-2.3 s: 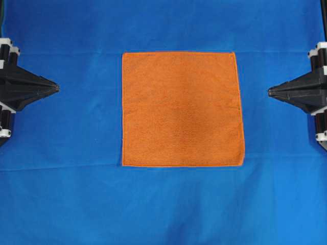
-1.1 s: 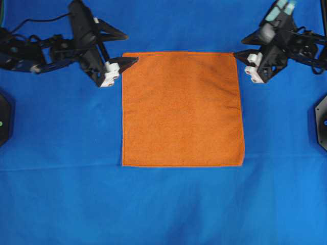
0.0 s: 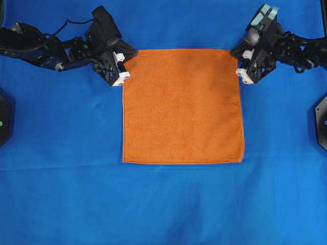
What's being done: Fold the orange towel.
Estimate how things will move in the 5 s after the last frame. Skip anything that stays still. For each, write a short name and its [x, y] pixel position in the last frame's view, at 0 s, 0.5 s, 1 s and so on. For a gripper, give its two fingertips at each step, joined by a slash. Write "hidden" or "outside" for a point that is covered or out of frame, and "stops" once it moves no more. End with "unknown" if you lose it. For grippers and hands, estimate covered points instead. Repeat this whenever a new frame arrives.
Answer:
orange towel: [182, 107] [182, 104] [182, 110] [182, 123] [182, 131] [182, 132] [181, 133] [181, 133] [181, 133] [181, 131] [181, 127]
robot's left gripper: [135, 52]/[136, 54] [137, 40]/[138, 42] [135, 62]/[136, 64] [134, 118]/[134, 120] [131, 143]/[131, 146] [132, 141]/[132, 148] [136, 138]/[133, 163] [138, 98]/[139, 123] [134, 96]/[135, 119] [132, 104]/[133, 111] [132, 106]/[133, 109]
robot's right gripper: [233, 56]/[238, 49] [236, 50]/[241, 42] [235, 66]/[240, 58] [234, 113]/[237, 105] [237, 143]/[239, 134] [237, 146]/[238, 137] [238, 162]/[241, 137] [236, 119]/[243, 96] [234, 116]/[241, 93] [234, 111]/[238, 98] [233, 108]/[236, 99]

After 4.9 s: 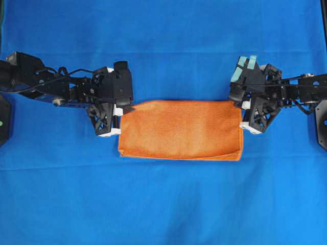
orange towel: [181, 130] [182, 111] [187, 99] [196, 99] [211, 98] [228, 94] [230, 93] [211, 97] [192, 101] [189, 102] [185, 103]
robot's left gripper: [133, 106]/[133, 109] [135, 93]/[135, 96] [133, 85]/[133, 88] [152, 116]/[152, 119] [199, 143]/[198, 147] [223, 145]/[222, 148] [249, 147]/[248, 150] [189, 148]/[189, 151] [176, 148]/[177, 153] [183, 135]/[184, 167] [174, 128]/[173, 164]
robot's right gripper: [234, 109]/[236, 100] [239, 95]/[243, 85] [248, 93]/[251, 82] [241, 60]/[246, 51] [210, 28]/[215, 18] [208, 24]/[213, 14] [226, 30]/[231, 20] [182, 38]/[185, 28] [173, 42]/[176, 32] [169, 58]/[176, 28] [179, 66]/[185, 36]

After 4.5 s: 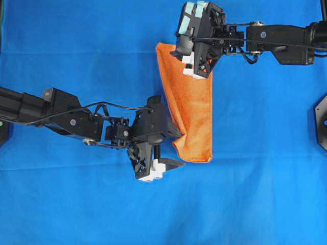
orange towel: [189, 102] [186, 103] [183, 104] [183, 104] [183, 104] [183, 104] [183, 103] [183, 102] [184, 97] [185, 96] [185, 112]
robot's left gripper: [183, 135]/[184, 167] [174, 128]/[173, 164] [136, 86]/[137, 121] [113, 78]/[115, 113] [125, 70]/[128, 106] [154, 29]/[164, 60] [161, 25]/[173, 50] [162, 43]/[163, 46] [166, 37]/[167, 39] [167, 36]/[168, 38] [162, 79]/[162, 82]
robot's right gripper: [169, 58]/[176, 28] [179, 66]/[185, 36] [218, 89]/[224, 56] [234, 103]/[237, 72] [230, 90]/[236, 59] [212, 56]/[223, 30] [204, 57]/[215, 35] [209, 54]/[213, 46] [211, 47]/[216, 38] [212, 44]/[216, 35] [215, 85]/[218, 75]

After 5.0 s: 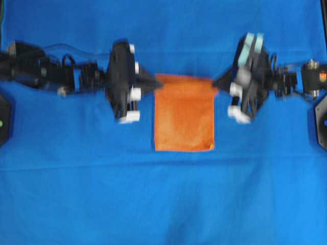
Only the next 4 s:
orange towel: [184, 113] [184, 119] [184, 123] stops
robot's left gripper: [161, 82]/[162, 85] [162, 129]/[162, 132] [162, 139]/[161, 142] [162, 130]/[160, 154] [143, 119]/[140, 145] [90, 93]/[87, 122] [56, 91]/[53, 119] stops
robot's right gripper: [214, 88]/[218, 78] [216, 131]/[218, 121] [213, 142]/[214, 132] [210, 155]/[213, 127] [228, 136]/[231, 106] [270, 116]/[273, 83] [279, 113]/[282, 82] stops

